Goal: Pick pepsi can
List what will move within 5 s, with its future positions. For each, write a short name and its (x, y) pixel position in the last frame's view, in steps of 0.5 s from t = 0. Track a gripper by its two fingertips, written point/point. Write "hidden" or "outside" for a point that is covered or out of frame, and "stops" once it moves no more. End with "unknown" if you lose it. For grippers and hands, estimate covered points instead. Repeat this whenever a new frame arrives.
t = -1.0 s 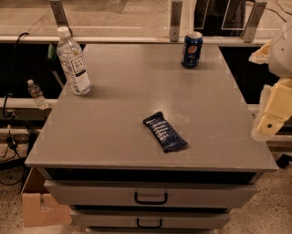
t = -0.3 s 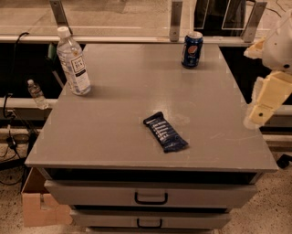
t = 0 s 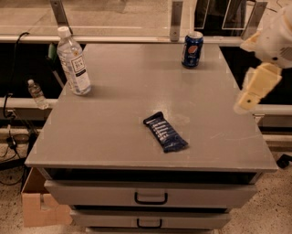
robot gripper with yellow fingers: (239, 109)/(242, 46) (229, 90)/(242, 35) (218, 75)/(240, 28) (207, 67)/(234, 29) (205, 68)/(232, 31) (198, 68)/(223, 38) (191, 66)/(216, 40) (185, 64)/(208, 40) (179, 60)/(199, 41) (180, 56)/(193, 42) (182, 52)/(188, 43)

